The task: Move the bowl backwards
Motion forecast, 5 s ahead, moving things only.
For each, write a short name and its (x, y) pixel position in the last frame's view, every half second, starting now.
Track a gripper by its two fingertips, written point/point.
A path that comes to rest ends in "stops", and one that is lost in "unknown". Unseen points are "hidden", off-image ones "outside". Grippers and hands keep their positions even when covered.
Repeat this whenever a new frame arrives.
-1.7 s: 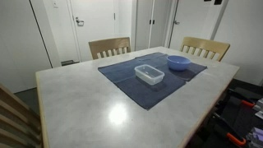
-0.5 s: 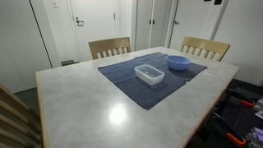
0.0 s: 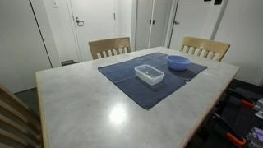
gripper: (216, 4)/(208, 1) (212, 4)/(204, 1) (197, 8)/(190, 5) (182, 22)/(174, 21) (180, 36)/(172, 36) (178, 46)/(169, 47) (179, 54)/(169, 55) (177, 58)/(166, 59) (177, 58)/(166, 59) (179, 58)/(169, 60) (174, 59)/(165, 61)

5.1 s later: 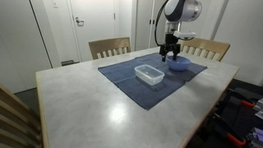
blue bowl: (179, 63) (179, 63) (179, 63) (179, 63) (179, 63) (179, 63) (181, 64) (182, 63) (182, 61) (179, 59) (173, 56)
gripper: (174, 60)/(164, 61) (179, 63)/(168, 63) (177, 62)/(166, 62) (176, 61)/(164, 62) (176, 61)/(164, 62) (174, 63)/(168, 64) (172, 63)/(171, 63) (172, 63)/(172, 63) (174, 63)/(174, 63) (171, 59)/(170, 59) (165, 57)/(164, 57)

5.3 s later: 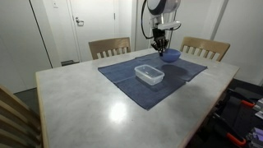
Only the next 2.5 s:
blue bowl: (170, 55) (167, 55) (164, 54) (159, 55) (154, 58) (153, 60)
gripper: (162, 56)/(162, 56) (158, 53)/(158, 53) (157, 54)/(156, 54) (152, 55)/(152, 55) (147, 59)/(147, 59) (146, 60)/(145, 61)

